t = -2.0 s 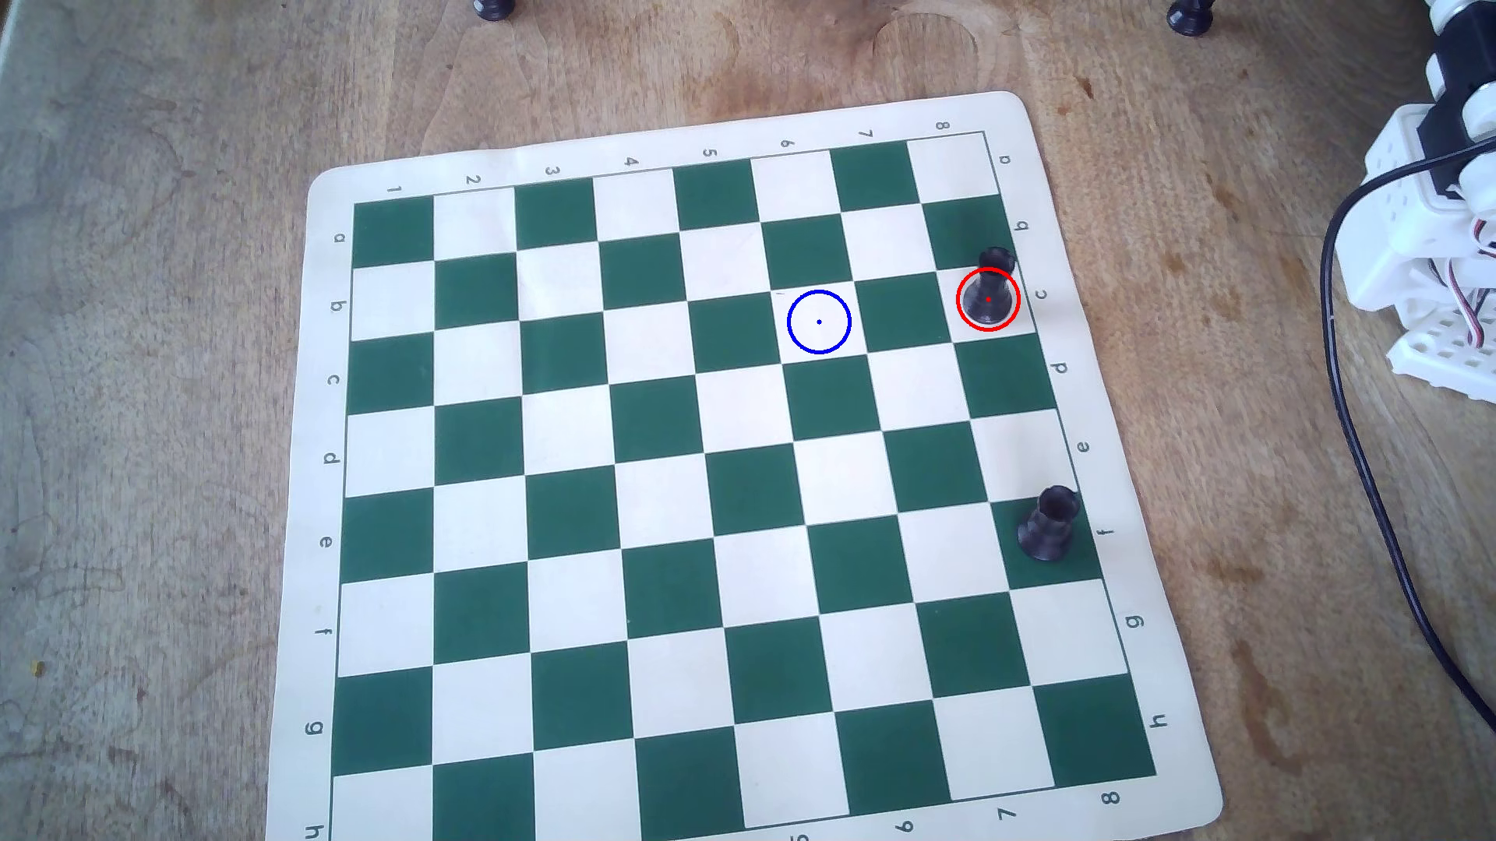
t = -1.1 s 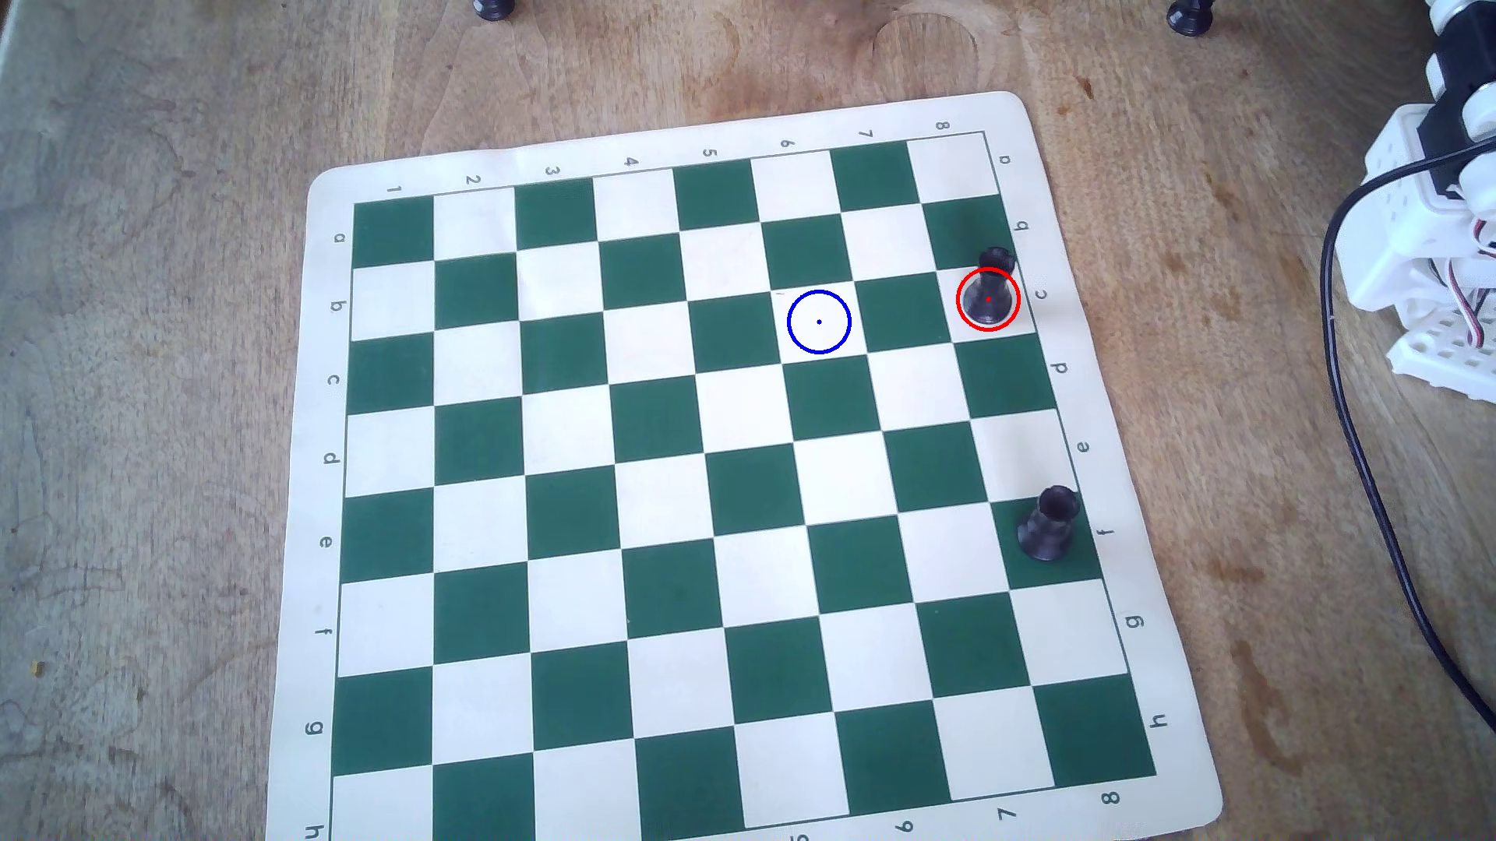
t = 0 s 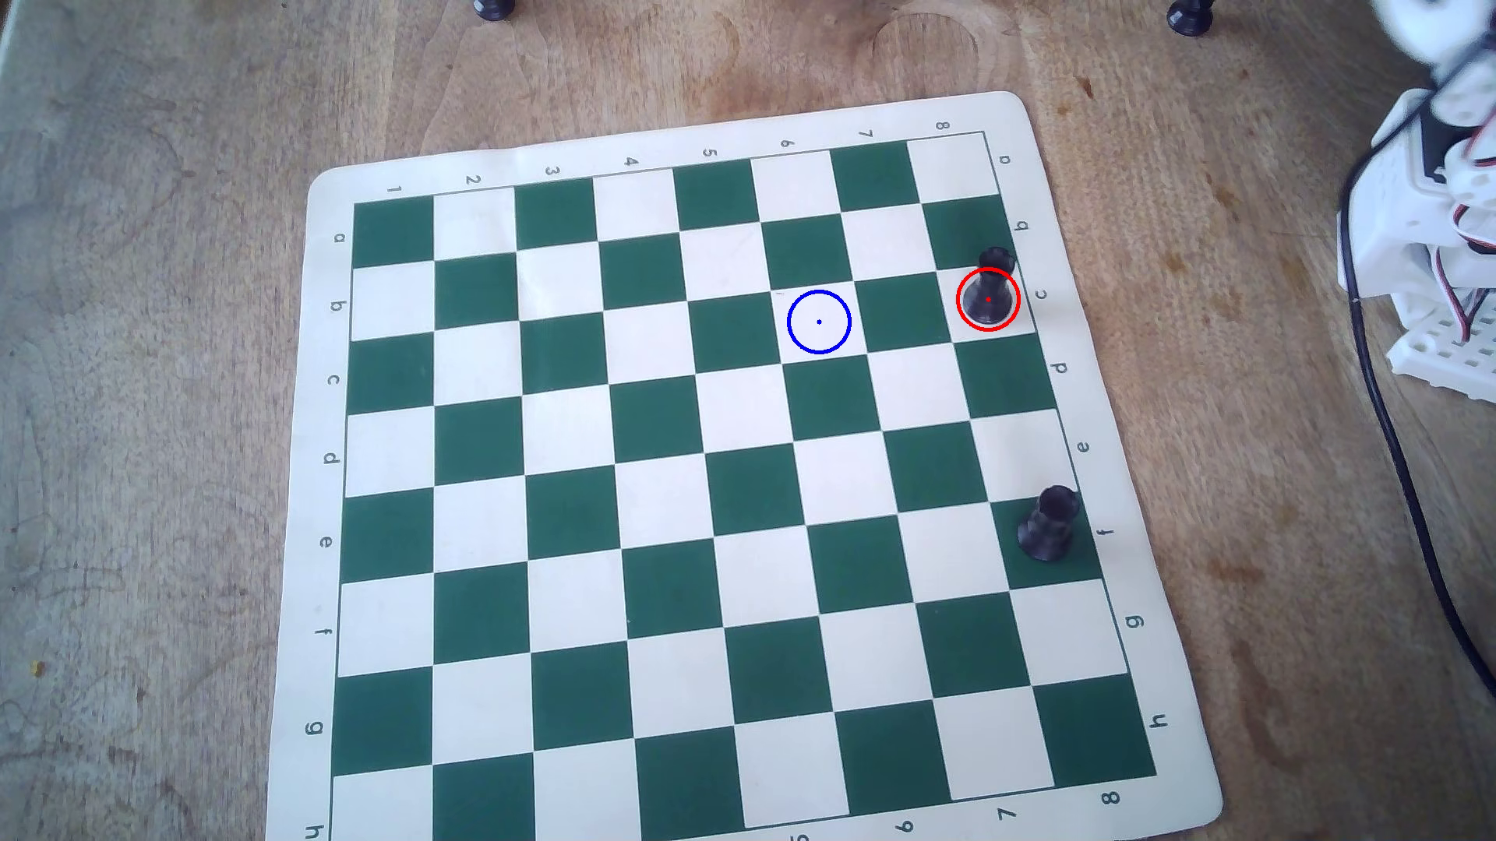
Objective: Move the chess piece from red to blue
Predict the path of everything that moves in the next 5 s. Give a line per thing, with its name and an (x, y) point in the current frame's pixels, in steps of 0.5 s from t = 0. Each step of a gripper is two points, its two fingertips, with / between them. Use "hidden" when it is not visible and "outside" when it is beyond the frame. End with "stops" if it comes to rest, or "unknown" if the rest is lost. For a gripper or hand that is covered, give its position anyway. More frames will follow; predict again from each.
black chess piece: (989, 287) (989, 287) (989, 287) (989, 287) (989, 287) (989, 287) (989, 287) (989, 287) (989, 287) (1020, 256) (1021, 231)
gripper: outside outside/(1015, 44) (1187, 180)/(1193, 246) (1126, 246)/(1128, 303) (1047, 276)/(1048, 330) (998, 285)/(997, 338) (974, 272)/(971, 327) (953, 261)/(950, 309) (959, 264)/(957, 301) (966, 260)/(965, 274) (1009, 189)/(1008, 202)

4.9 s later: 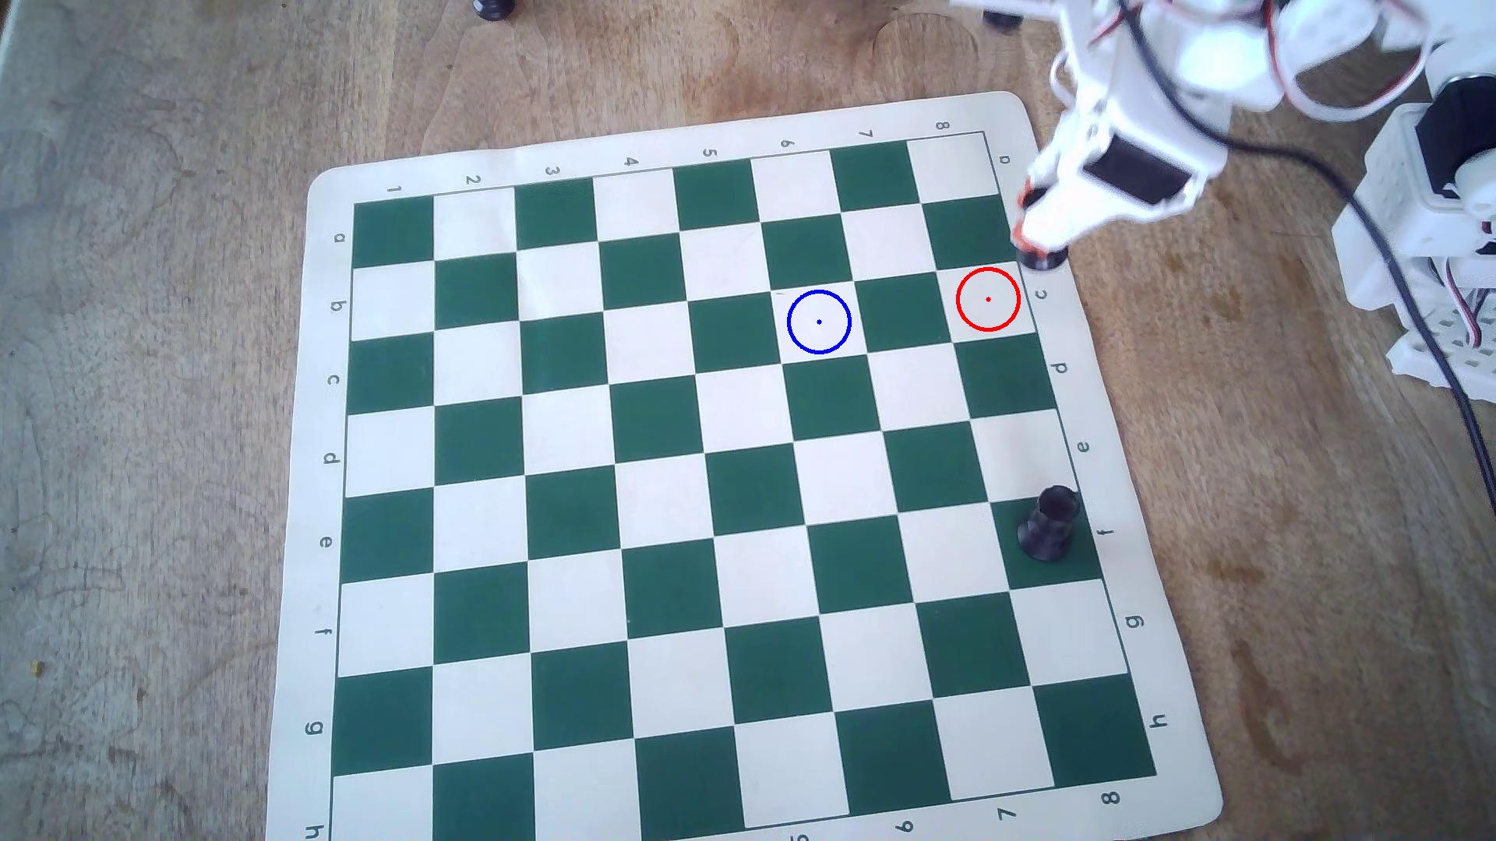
black chess piece: (1045, 231) (925, 230) (844, 278) (825, 308) stops
gripper: (1007, 217)/(1006, 230) (916, 175)/(915, 188) (820, 270)/(818, 282) (804, 297)/(802, 309) (798, 292)/(797, 304) (804, 296)/(801, 320) (824, 280)/(817, 342) (924, 166)/(924, 167) outside outside outside

